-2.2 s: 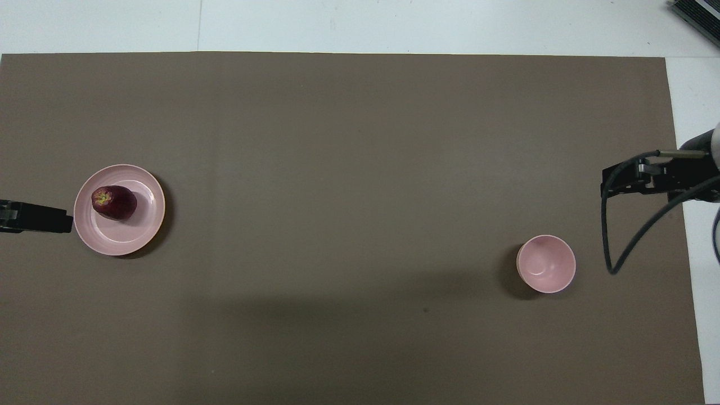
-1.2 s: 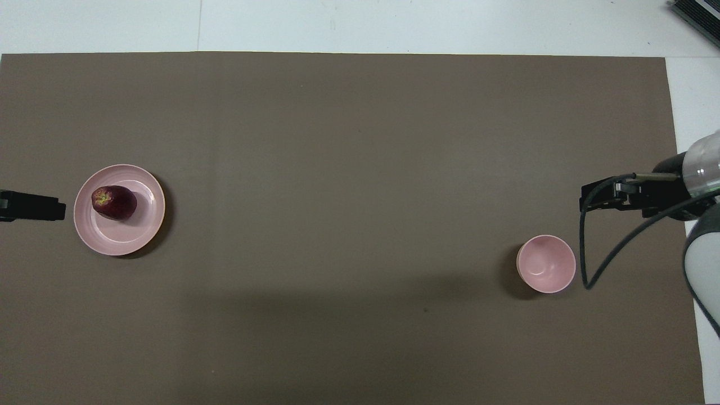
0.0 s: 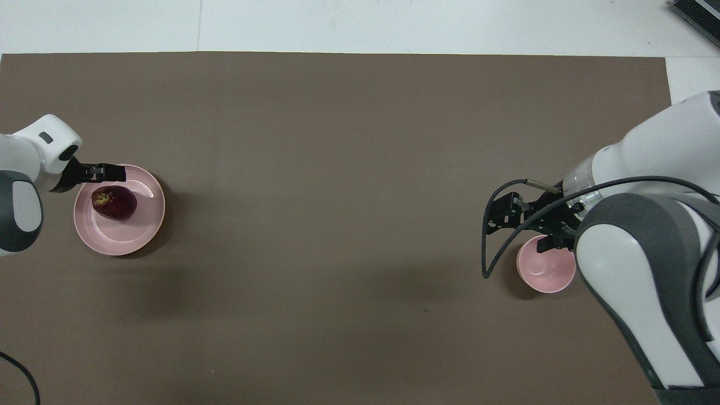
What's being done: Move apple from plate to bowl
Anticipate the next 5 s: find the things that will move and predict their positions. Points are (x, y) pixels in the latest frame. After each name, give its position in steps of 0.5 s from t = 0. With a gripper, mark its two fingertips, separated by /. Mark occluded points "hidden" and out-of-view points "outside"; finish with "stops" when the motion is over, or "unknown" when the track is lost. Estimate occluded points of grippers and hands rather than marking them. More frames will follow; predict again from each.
dark red apple: (114, 202) (114, 202) (113, 203) (104, 199) (111, 194) (154, 207) (211, 228) (250, 222) (259, 216) (268, 217) (287, 215)
robot's left gripper: (122, 176)/(80, 178) (127, 191)/(86, 194) (129, 201)/(101, 203) (124, 196)/(95, 197) (114, 176)/(86, 176) (178, 202)/(157, 202) (225, 221)/(206, 219) (263, 213)/(242, 214) (275, 204)/(253, 207) (288, 207)/(266, 212) (292, 202)/(262, 213)
robot's right gripper: (536, 246)/(489, 229) (513, 256)/(467, 238) (501, 260)/(456, 239) (479, 260)/(438, 231) (450, 260)/(412, 227) (390, 257)/(363, 216) (355, 234)/(337, 185) (317, 253)/(302, 201) (288, 247)/(280, 193) (276, 244)/(271, 197) (283, 239)/(279, 192)

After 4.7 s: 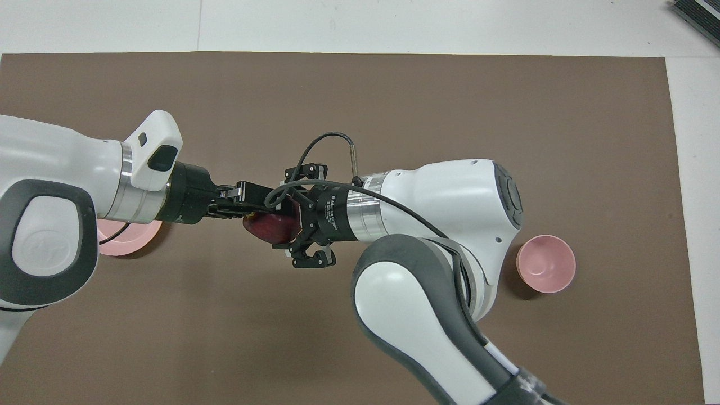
dark red apple: (272, 218) (296, 213) (348, 211) (446, 216) (524, 218) (559, 221) (556, 243) (547, 259) stops
robot's left gripper: (289, 207)/(267, 212) (286, 199)/(245, 213) (220, 202)/(167, 209) (144, 210)/(84, 205) (78, 223)/(18, 218) (49, 212)/outside stops
robot's right gripper: (277, 244)/(272, 197) (298, 237)/(292, 193) (365, 235)/(349, 193) (469, 231)/(438, 200) (539, 216)/(499, 202) (588, 225)/(548, 221) (566, 251)/(532, 247) (559, 267)/(528, 262) (579, 255)/(536, 251) (625, 223)/(576, 218) (686, 201)/(627, 193)

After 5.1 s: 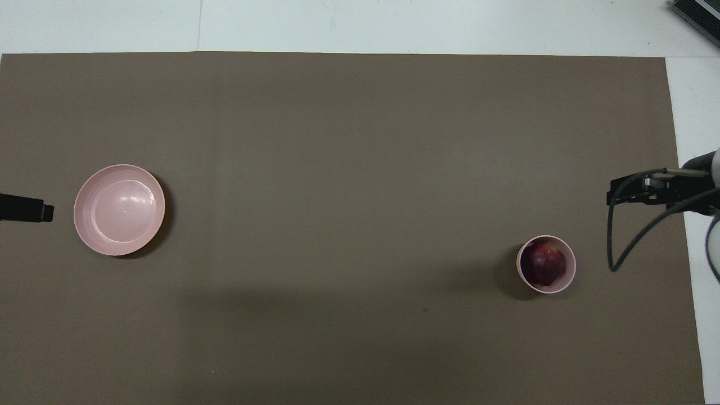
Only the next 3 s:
robot's right gripper: (691, 201)/(631, 192) (690, 193)/(630, 186) (687, 191)/(626, 185) stops

